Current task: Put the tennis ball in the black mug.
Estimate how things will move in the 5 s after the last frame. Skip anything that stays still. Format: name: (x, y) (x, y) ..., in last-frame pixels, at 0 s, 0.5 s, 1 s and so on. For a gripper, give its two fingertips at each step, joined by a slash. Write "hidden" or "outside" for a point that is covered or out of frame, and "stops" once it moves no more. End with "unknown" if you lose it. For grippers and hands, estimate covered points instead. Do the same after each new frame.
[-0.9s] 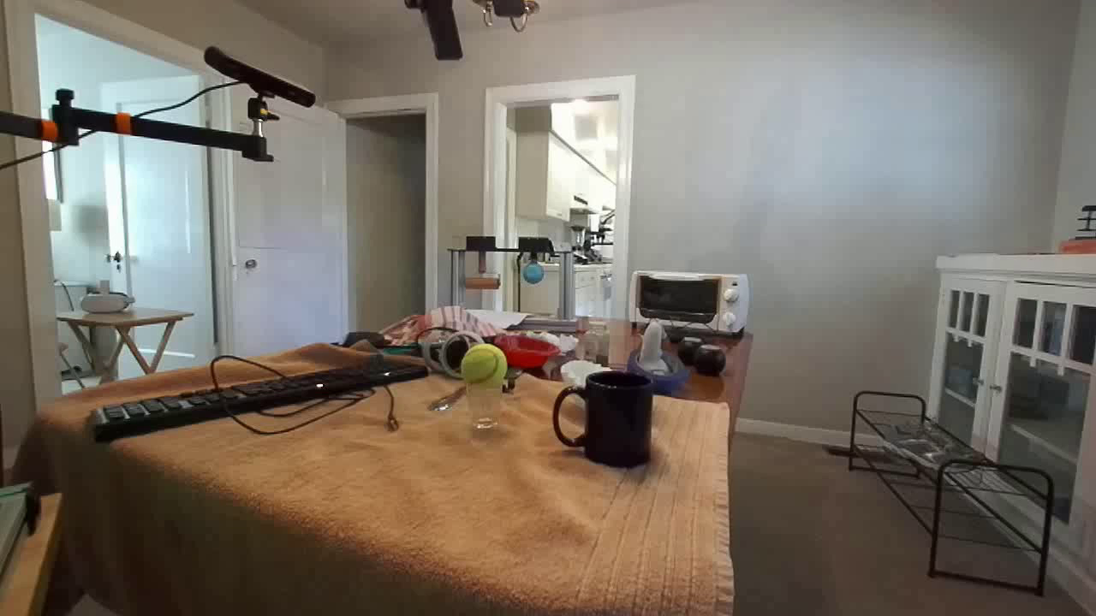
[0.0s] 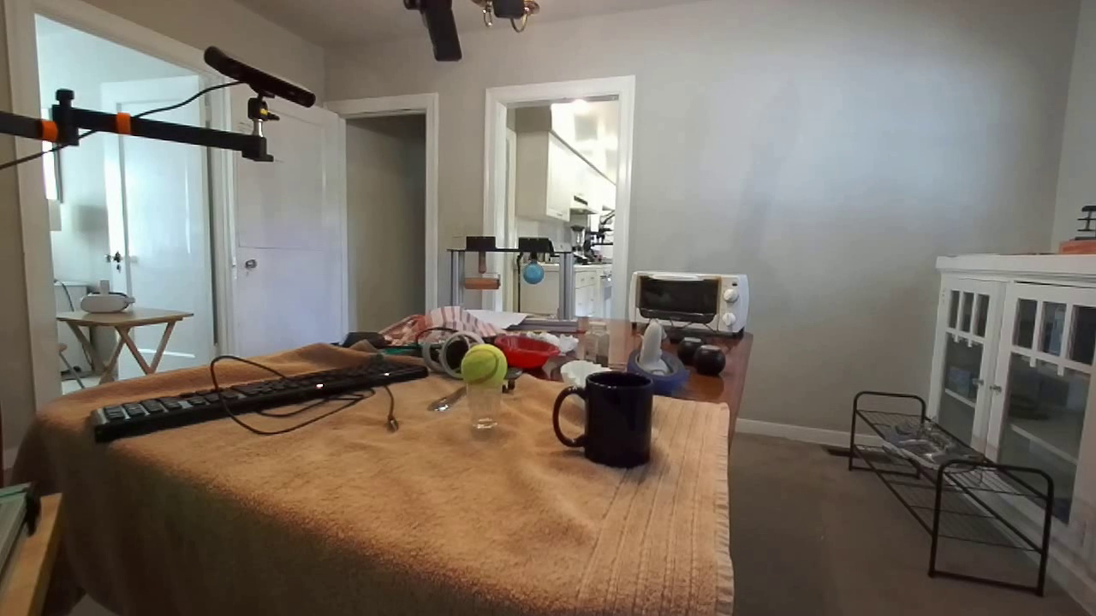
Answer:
gripper: (512, 19)/(454, 61) (474, 111)/(400, 127) (449, 190)/(374, 195) (462, 212)/(387, 219) (481, 312)/(409, 310) (503, 344)/(442, 343) (503, 350)/(442, 348) (494, 361)/(434, 360) (503, 367)/(443, 368) (510, 367)/(452, 368) (504, 374)/(463, 375)

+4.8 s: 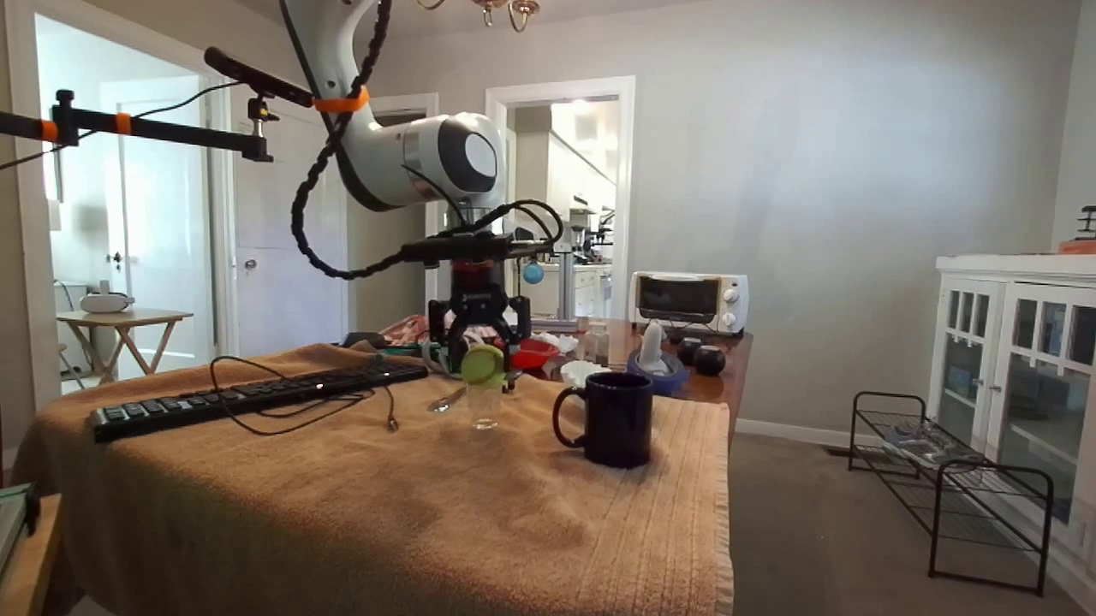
yellow-green tennis ball: (483, 366) (510, 351) (537, 336) (566, 321) (590, 330) (580, 327) (587, 331) (604, 343) (618, 351) (622, 354) hidden
gripper: (509, 370)/(456, 372) (505, 372)/(465, 373) (525, 345)/(487, 350) (582, 326)/(548, 332) (606, 336)/(581, 342) (587, 334)/(570, 339) (581, 329)/(564, 334) (608, 351)/(590, 353) (621, 362)/(604, 362) (630, 356)/(612, 356) (630, 347)/(607, 349)

